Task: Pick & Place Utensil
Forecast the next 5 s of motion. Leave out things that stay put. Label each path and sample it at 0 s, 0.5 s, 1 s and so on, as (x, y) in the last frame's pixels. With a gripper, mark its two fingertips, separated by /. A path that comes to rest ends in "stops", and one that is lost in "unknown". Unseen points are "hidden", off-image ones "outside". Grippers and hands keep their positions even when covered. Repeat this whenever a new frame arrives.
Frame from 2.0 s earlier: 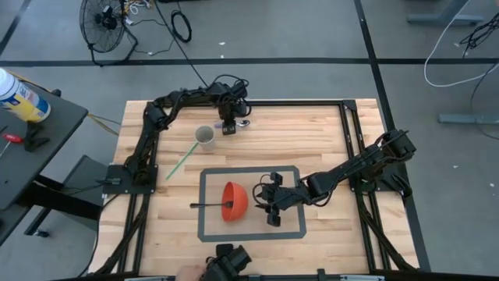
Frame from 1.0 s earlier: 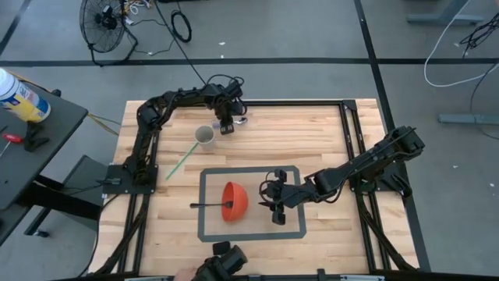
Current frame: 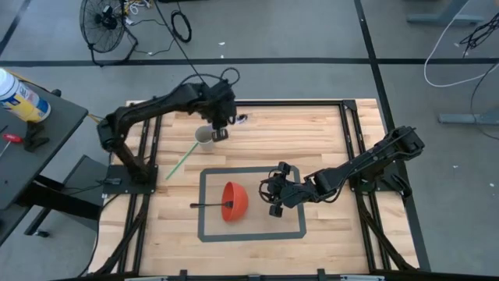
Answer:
spoon with lavender handle: (228, 121) (212, 159) (203, 190) (221, 195) (231, 194) (243, 197) (250, 201) (253, 204) stops
dark metal fork: (212, 205) (212, 205) (212, 204) (214, 204) (215, 201) (218, 197) stops
red bowl: (235, 201) (235, 201) (235, 201) (239, 200) (242, 200) (249, 201) (254, 203) (256, 205) stops
robot's left gripper: (226, 122)/(227, 124) (210, 166)/(210, 170) (202, 192)/(202, 196) (223, 195)/(222, 198) (236, 195)/(235, 198) (245, 198)/(245, 201) (247, 201)/(247, 204) (244, 194)/(242, 204) (218, 186)/(219, 196) (221, 183)/(223, 192) (224, 189)/(226, 197)
robot's right gripper: (259, 191)/(261, 182) (259, 190)/(262, 181) (259, 190)/(261, 181) (258, 191)/(261, 181) (259, 193)/(261, 184) (261, 197)/(262, 188) (265, 201)/(266, 192) (264, 202)/(265, 193) (266, 196)/(268, 187) stops

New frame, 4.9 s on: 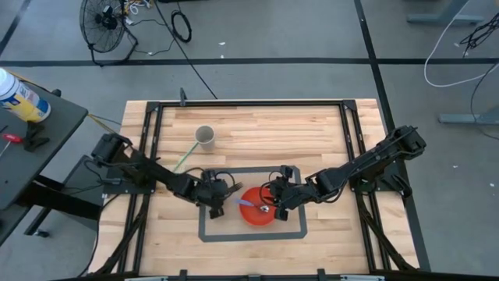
dark metal fork: (220, 194) (220, 194) (214, 198) (221, 193) (238, 197) (243, 202) stops
robot's left gripper: (224, 189)/(226, 197) (224, 194)/(224, 194) (220, 197)/(220, 198) (221, 190)/(222, 191) (240, 198)/(240, 199) (246, 200)/(245, 201) (244, 202)/(244, 203) (243, 202)/(243, 203) (245, 203)/(245, 204) (248, 203)/(248, 206) (246, 195)/(245, 202)
robot's right gripper: (264, 197)/(265, 188) (263, 197)/(265, 188) (267, 195)/(268, 186) (280, 196)/(281, 187) (274, 206)/(276, 198) (276, 203)/(278, 194) (277, 212)/(278, 204) stops

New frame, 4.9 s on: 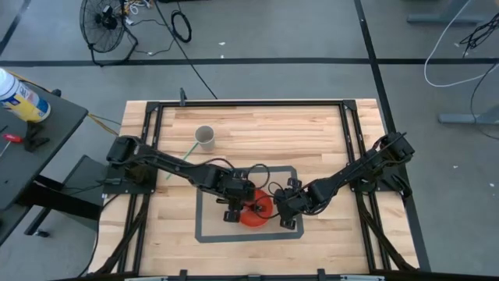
robot's left gripper: (247, 198)/(246, 205) (218, 172)/(219, 177) (192, 156)/(195, 160) (190, 151)/(194, 154) (189, 149)/(196, 154) (193, 142)/(205, 151) (192, 139)/(204, 149) (197, 137)/(206, 149) (202, 138)/(210, 152) stops
robot's right gripper: (278, 209)/(280, 201) (284, 204)/(286, 195) (280, 187)/(282, 178) (269, 179)/(272, 170) (265, 174)/(269, 163) (263, 173)/(268, 158) (255, 167)/(261, 151) (239, 161)/(245, 144) (231, 155)/(239, 139) (219, 149)/(226, 133) (214, 145)/(221, 129)

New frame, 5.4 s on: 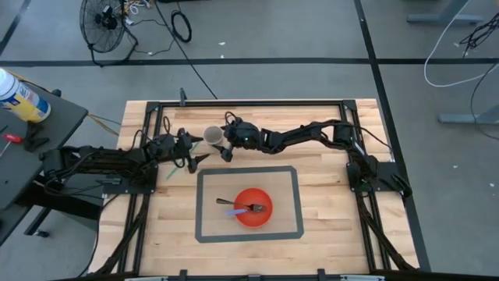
gray cup: (214, 138) (215, 140) (215, 138) (216, 153) (250, 165) (267, 167) (283, 169) (285, 170) (285, 170) stops
robot's left gripper: (205, 139)/(210, 154) (207, 143)/(211, 159) (207, 142)/(212, 157) (209, 155)/(211, 170) (210, 159)/(212, 175) (209, 159)/(212, 173) (207, 154)/(212, 168) stops
robot's right gripper: (213, 146)/(220, 129) (210, 148)/(217, 131) (210, 145)/(216, 130) (212, 160)/(217, 144) (243, 171)/(249, 153) (275, 177)/(282, 160) (281, 177)/(287, 161) (281, 176)/(288, 160) (279, 177)/(286, 161) stops

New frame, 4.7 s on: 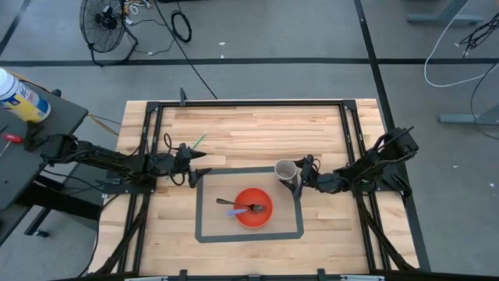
robot's left gripper: (207, 154)/(212, 168) (207, 154)/(212, 168) (207, 154)/(212, 168) (207, 154)/(212, 168) (203, 146)/(211, 158) (183, 146)/(195, 154) (178, 148)/(190, 157) (185, 147)/(197, 154) (188, 148)/(195, 151) (187, 151)/(190, 152) (187, 152)/(188, 152)
robot's right gripper: (279, 180)/(286, 162) (279, 185)/(285, 167) (283, 190)/(287, 173) (289, 193)/(293, 177) (301, 193)/(306, 179) (303, 186)/(309, 171) (299, 185)/(304, 169) (304, 184)/(310, 168) stops

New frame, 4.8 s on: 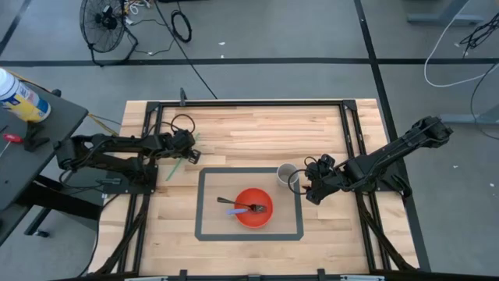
green straw: (183, 157) (193, 154) (202, 151) (212, 150) (224, 156) (229, 159) (229, 161) (229, 160) (234, 160) (260, 161) (286, 162)
robot's left gripper: (187, 152)/(189, 152) (189, 151)/(189, 152) (199, 147)/(199, 147) (218, 143)/(219, 144) (231, 150)/(231, 151) (233, 157)/(233, 158) (233, 157)/(233, 158) (233, 156)/(233, 158) (233, 157)/(233, 158) (220, 158)/(222, 170) (210, 163)/(212, 174)
robot's right gripper: (302, 187)/(309, 171) (302, 187)/(308, 170) (298, 178)/(306, 161) (281, 152)/(293, 137) (259, 160)/(266, 141) (240, 161)/(244, 140) (232, 159)/(236, 146) (234, 154)/(235, 149) (234, 152)/(234, 151) (242, 152)/(242, 151) (289, 155)/(289, 154)

